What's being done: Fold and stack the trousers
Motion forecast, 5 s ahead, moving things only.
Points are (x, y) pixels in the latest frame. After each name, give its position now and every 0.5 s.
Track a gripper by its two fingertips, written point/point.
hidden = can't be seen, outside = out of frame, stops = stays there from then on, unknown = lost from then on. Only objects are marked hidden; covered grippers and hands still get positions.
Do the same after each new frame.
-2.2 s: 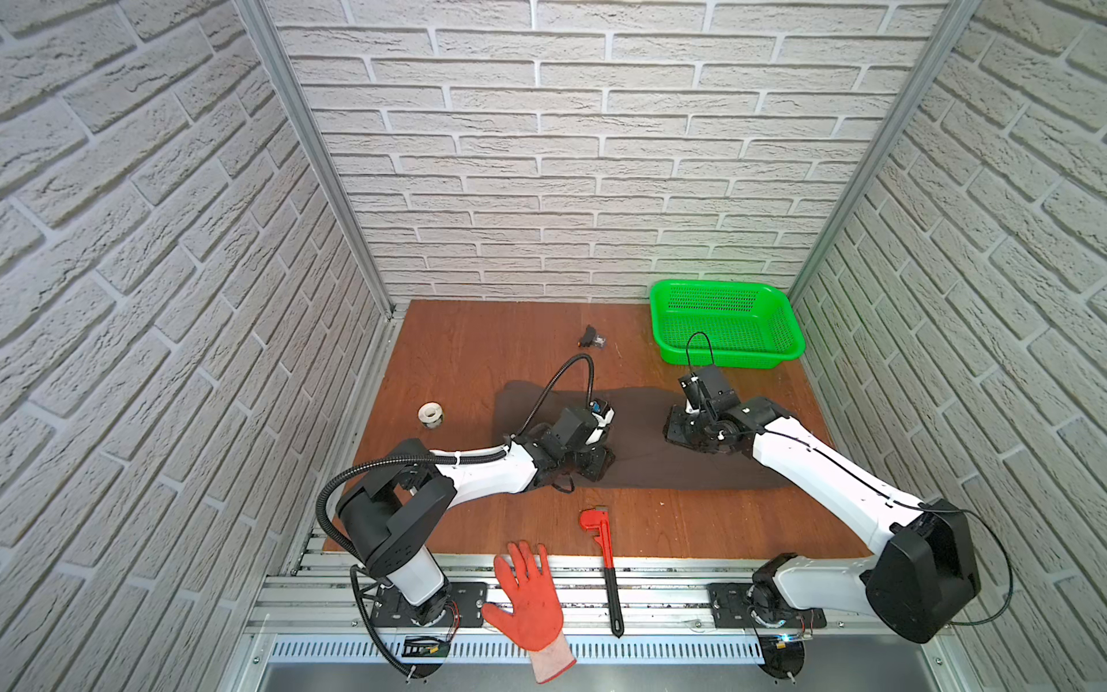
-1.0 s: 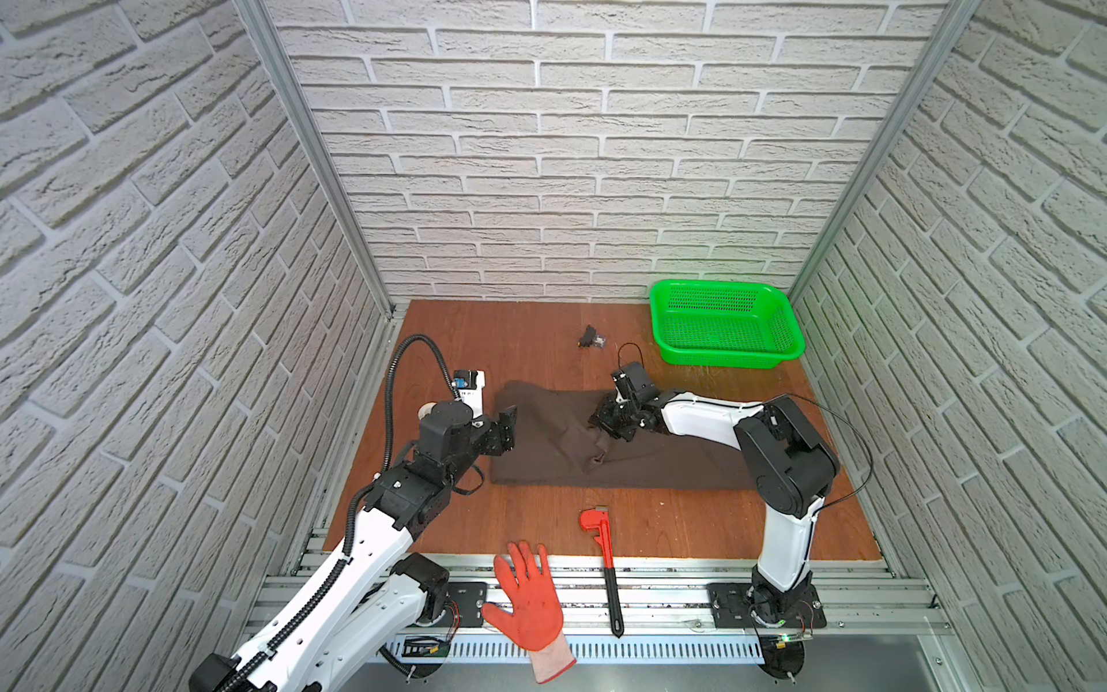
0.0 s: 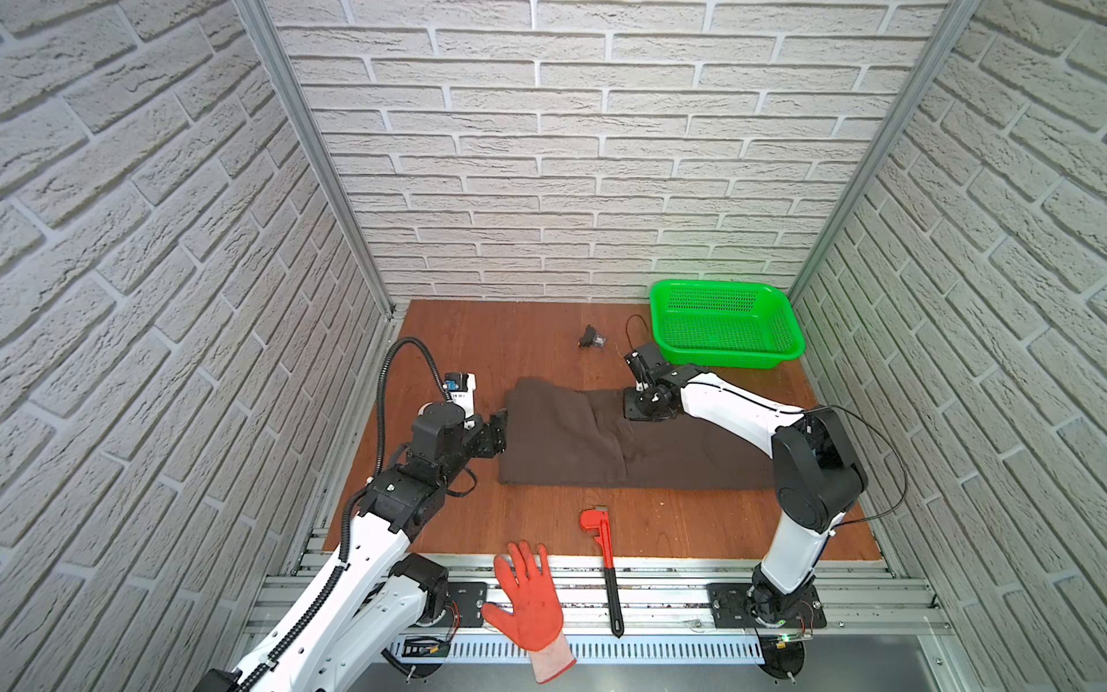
robot's right gripper: (628, 411)/(639, 412) (621, 414)/(634, 415) (595, 425)/(608, 428) (596, 421)/(597, 421) (615, 393)/(616, 393) (617, 409)/(633, 410) (612, 418)/(627, 420) (619, 406)/(621, 407) (644, 415)/(646, 415) (639, 424)/(658, 426) (642, 451)/(660, 455)

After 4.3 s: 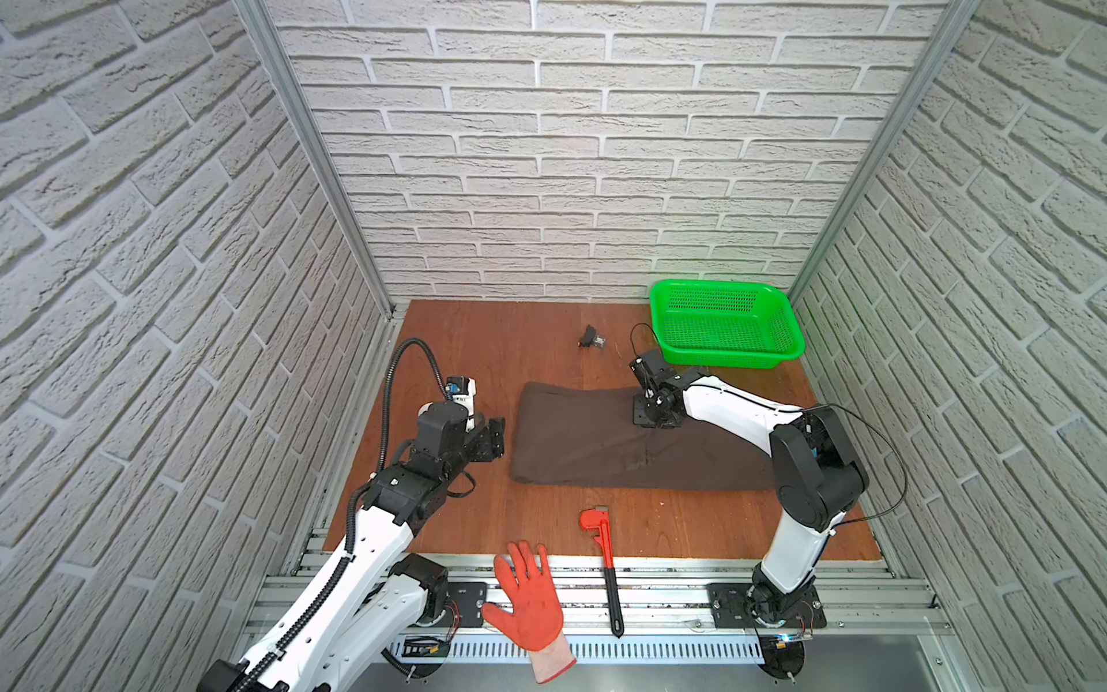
brown trousers: (642, 438) (644, 438) (646, 439) (647, 440) (649, 443) (649, 443) (649, 443) (624, 436) (580, 438) (564, 440) (590, 442)
robot's left gripper: (466, 422)/(500, 419) (478, 425)/(510, 419) (483, 422)/(513, 413) (481, 422)/(510, 412) (501, 431)/(528, 421) (516, 442)/(538, 432) (534, 444)/(544, 437) (502, 418)/(503, 417) (431, 419)/(433, 418) (447, 413)/(448, 413) (522, 409)/(523, 409)
robot's right gripper: (641, 418)/(656, 419) (645, 441)/(664, 445) (633, 459)/(648, 464) (650, 461)/(652, 462) (656, 477)/(672, 481) (663, 456)/(680, 460) (670, 454)/(688, 458) (674, 441)/(692, 446) (685, 428)/(702, 434) stops

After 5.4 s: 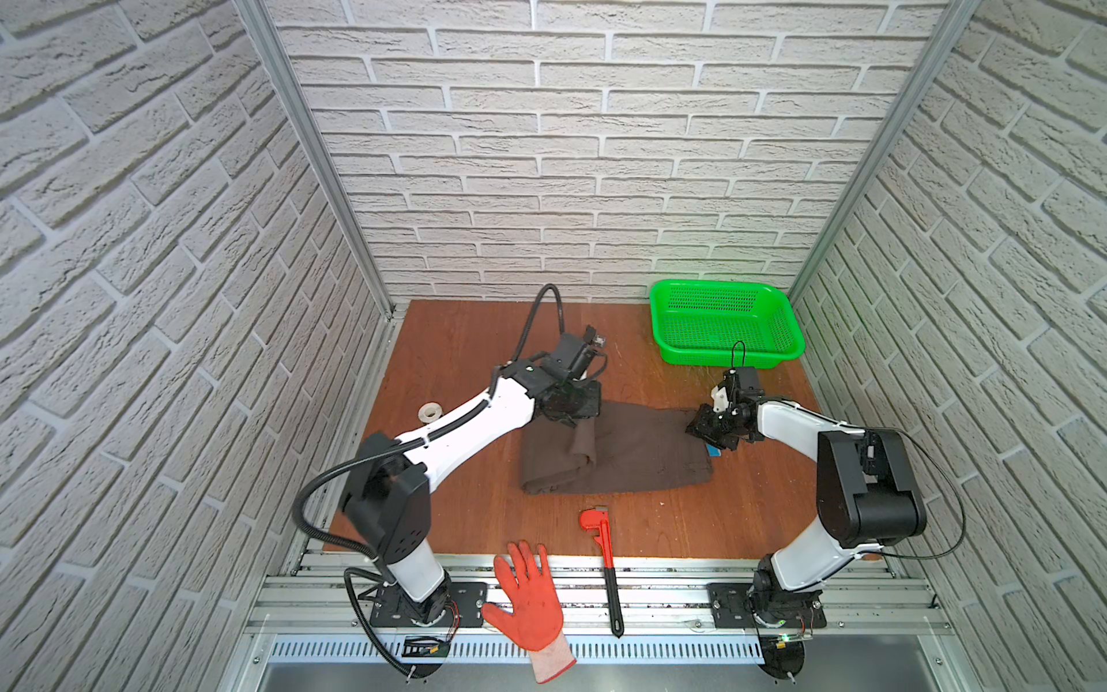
brown trousers: (611, 445) (626, 444) (632, 442) stops
robot's left gripper: (593, 405)/(594, 405) (667, 412)/(669, 412) (683, 417)/(685, 417) (682, 421)/(696, 421) (665, 391)/(700, 390) (537, 447)/(575, 436) (542, 458)/(572, 442) (556, 455)/(582, 438) (569, 449)/(587, 435) (572, 447)/(590, 433) (580, 449)/(585, 445)
robot's right gripper: (687, 431)/(698, 438) (688, 434)/(699, 440) (688, 434)/(698, 440) (691, 434)/(703, 441) (719, 398)/(737, 408) (706, 450)/(724, 462) (698, 459)/(716, 473) (695, 465)/(713, 480) (691, 458)/(698, 466) stops

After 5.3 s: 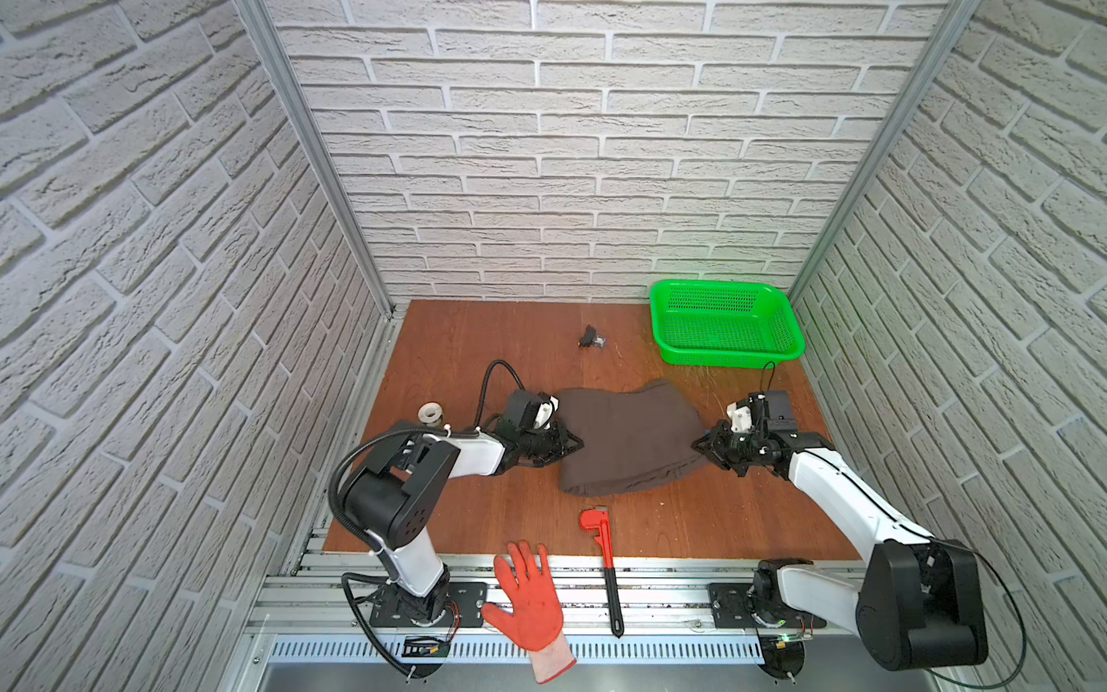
brown trousers: (630, 436) (601, 410) (549, 372) (506, 353) (497, 353) (499, 353) (494, 344) (489, 338) stops
robot's left gripper: (580, 446)/(582, 445) (559, 400)/(561, 399) (496, 366)/(498, 364) (452, 316)/(453, 314) (414, 357)/(437, 329) (494, 387)/(517, 372) (473, 398)/(503, 383) (453, 364)/(482, 348) (430, 355)/(466, 337) (393, 427)/(434, 406) (377, 445)/(416, 418)
robot's right gripper: (692, 446)/(695, 450) (677, 410)/(680, 412) (610, 372)/(613, 374) (551, 331)/(554, 333) (552, 359)/(566, 368) (583, 363)/(599, 371) (594, 378)/(611, 384) (610, 373)/(627, 379) (658, 371)/(677, 374) (713, 404)/(737, 406) (731, 412)/(758, 417)

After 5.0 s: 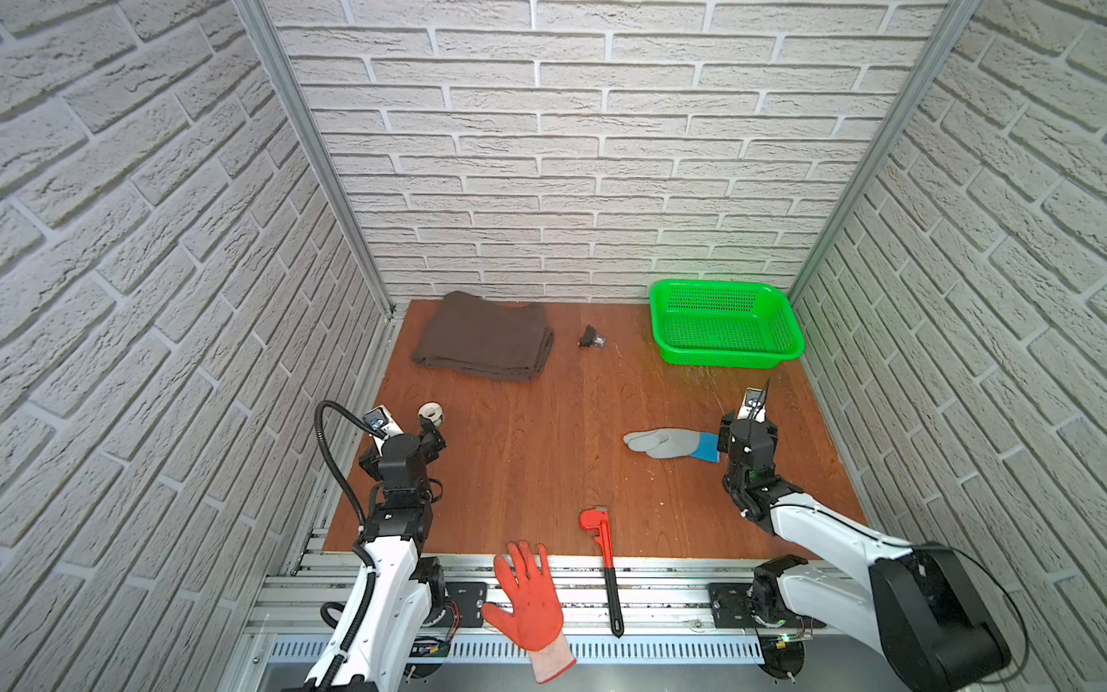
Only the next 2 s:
robot's left gripper: (377, 444)/(417, 417) (383, 448)/(424, 426) (397, 423)/(437, 408) (408, 404)/(448, 394) (412, 405)/(451, 396)
robot's right gripper: (733, 413)/(760, 418) (707, 402)/(737, 403) (696, 404)/(737, 404) stops

